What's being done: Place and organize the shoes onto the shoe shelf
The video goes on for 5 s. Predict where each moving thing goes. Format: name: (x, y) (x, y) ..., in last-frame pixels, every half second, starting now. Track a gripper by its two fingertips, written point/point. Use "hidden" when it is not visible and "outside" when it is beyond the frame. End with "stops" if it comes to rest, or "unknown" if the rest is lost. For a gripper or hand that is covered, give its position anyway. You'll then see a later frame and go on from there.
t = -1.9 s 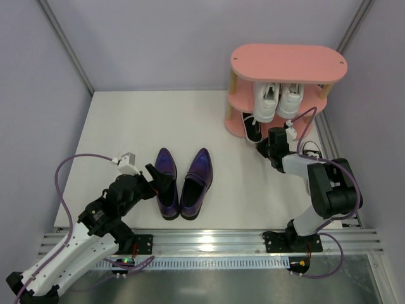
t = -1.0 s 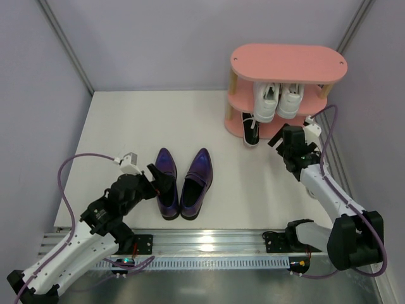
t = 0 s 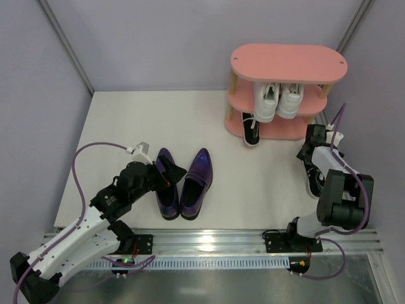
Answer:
black canvas sneaker: (313, 170) (309, 171) (299, 168) (288, 156) (284, 147) (282, 140) (282, 142) (282, 142) (282, 140) (282, 133) (281, 129)
robot's left gripper: (168, 177)/(185, 170) (161, 180)/(177, 174) (153, 185)/(168, 178) (153, 186)/(168, 179) (154, 186)/(169, 179) (154, 187)/(169, 179) (154, 187)/(169, 180) (153, 188)/(167, 181) stops
robot's right gripper: (308, 161)/(327, 173) (310, 166)/(311, 166) (300, 165)/(301, 165) (290, 151)/(291, 152) (285, 141)/(286, 141) (279, 126)/(296, 131) (288, 140)/(301, 146) (279, 154)/(291, 158) (283, 158)/(283, 158) (285, 142)/(286, 142) (283, 137)/(283, 137)

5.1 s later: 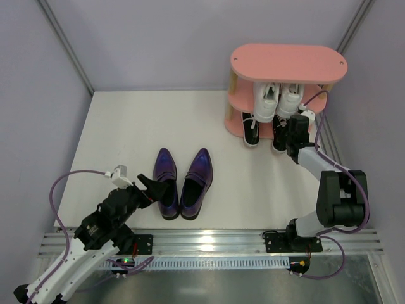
robot's left gripper: (151, 190)/(166, 183) (151, 190)/(166, 183) (151, 190)/(166, 183) (151, 190)/(165, 183) (149, 192)/(164, 184) (150, 192)/(164, 185) (150, 192)/(165, 184) (152, 191)/(167, 183) (183, 157)/(183, 157) (232, 127)/(232, 127) (237, 119)/(237, 119)
robot's right gripper: (283, 135)/(283, 136) (281, 133)/(287, 136) (288, 136)/(295, 141) (283, 158)/(283, 158) (276, 163)/(276, 163) (277, 154)/(277, 154) (279, 146)/(279, 146) (276, 152)/(276, 152) (279, 152)/(280, 152) (298, 156)/(298, 156) (302, 155)/(302, 155)

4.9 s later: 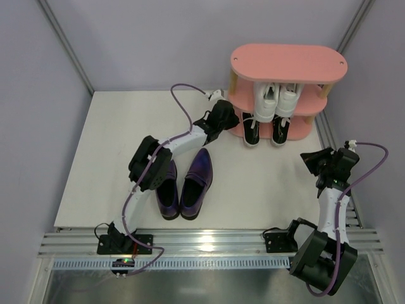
black canvas sneaker: (251, 125) (251, 125) (253, 124) (255, 124) (264, 126) (272, 130) stops
black canvas sneaker: (281, 124) (281, 124) (281, 124) (281, 124) (284, 125) (290, 125) stops
robot's left gripper: (237, 119)/(238, 119) (237, 126)/(237, 126) (241, 124)/(242, 124) (246, 123)/(246, 123) (255, 128)/(256, 127) (251, 145)/(251, 144) (231, 140)/(232, 140) (214, 150)/(214, 150) (199, 159)/(200, 159) (183, 166)/(183, 166) (176, 171)/(176, 171)
robot's right gripper: (302, 155)/(302, 155) (301, 155)/(301, 155) (301, 156)/(301, 156) (300, 157)/(300, 157) (300, 158)/(300, 158) (299, 160)/(299, 160) (312, 159)/(312, 159) (313, 143)/(313, 143) (321, 134)/(321, 134) (313, 132)/(313, 132) (303, 135)/(303, 135)

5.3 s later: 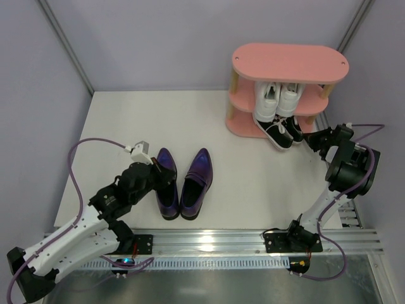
black canvas sneaker: (271, 130) (270, 130) (269, 130) (269, 130) (270, 125) stops
purple loafer: (166, 184) (166, 184) (166, 184) (166, 184) (166, 184) (166, 184) (166, 184) (166, 184) (166, 184) (181, 187) (195, 184)
purple loafer: (196, 184) (196, 184) (196, 184) (196, 184) (196, 184) (196, 184) (196, 184) (196, 184) (196, 184) (203, 178) (214, 173)
robot's left gripper: (173, 171)/(173, 171) (171, 172)/(171, 172) (170, 173)/(171, 172) (171, 174)/(171, 174) (169, 174)/(169, 174) (168, 175)/(168, 175) (151, 174)/(153, 173) (140, 179)/(144, 177) (133, 183)/(137, 180) (130, 185)/(134, 183) (139, 180)/(141, 179)
robot's right gripper: (302, 135)/(302, 135) (290, 147)/(290, 147) (292, 151)/(292, 151) (276, 155)/(276, 155) (270, 144)/(270, 144) (261, 155)/(261, 155) (210, 186)/(225, 184) (184, 198)/(203, 193) (170, 196)/(189, 190) (190, 194)/(191, 194) (220, 183)/(221, 183)

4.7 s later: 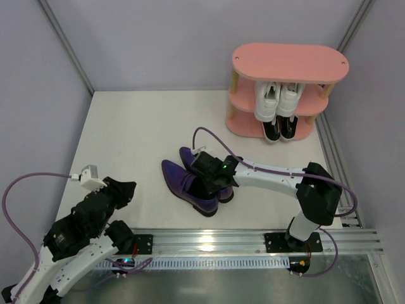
purple loafer: (189, 188) (200, 182) (200, 130) (231, 88) (269, 59) (282, 47) (270, 48) (274, 45) (274, 43) (271, 46) (266, 55)
purple loafer: (207, 175) (218, 171) (224, 120) (259, 82) (302, 59) (313, 51) (302, 51) (307, 46) (307, 44) (304, 47) (301, 56)
robot's left gripper: (131, 184)/(134, 182) (143, 178)/(145, 177) (146, 174)/(148, 173) (142, 173)/(144, 172) stops
robot's right gripper: (211, 188)/(212, 187) (219, 183)/(220, 182) (220, 139)/(221, 139) (268, 62)/(269, 62) (299, 59)/(301, 59) (296, 68)/(297, 68) (288, 68)/(289, 68) (292, 65)/(294, 65) (292, 63)/(293, 63) (290, 52)/(297, 53) (293, 34)/(314, 35)

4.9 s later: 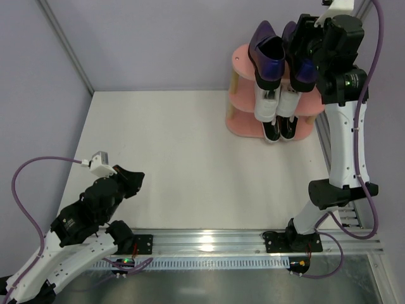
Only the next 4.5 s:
robot's left gripper: (141, 174)/(143, 173) (170, 115)/(170, 115) (235, 50)/(235, 50) (237, 55)/(237, 54) (254, 60)/(254, 60) (260, 61)/(260, 61) (228, 60)/(232, 57) (183, 84)/(201, 73) (160, 125)/(178, 119) (158, 141)/(178, 136)
robot's right gripper: (292, 35)/(311, 36) (365, 50)/(365, 50) (337, 63)/(337, 63) (331, 62)/(331, 62) (326, 68)/(326, 68) (325, 69)/(325, 69) (334, 66)/(334, 66) (331, 78)/(352, 91) (291, 119)/(312, 122) (271, 148)/(292, 143)

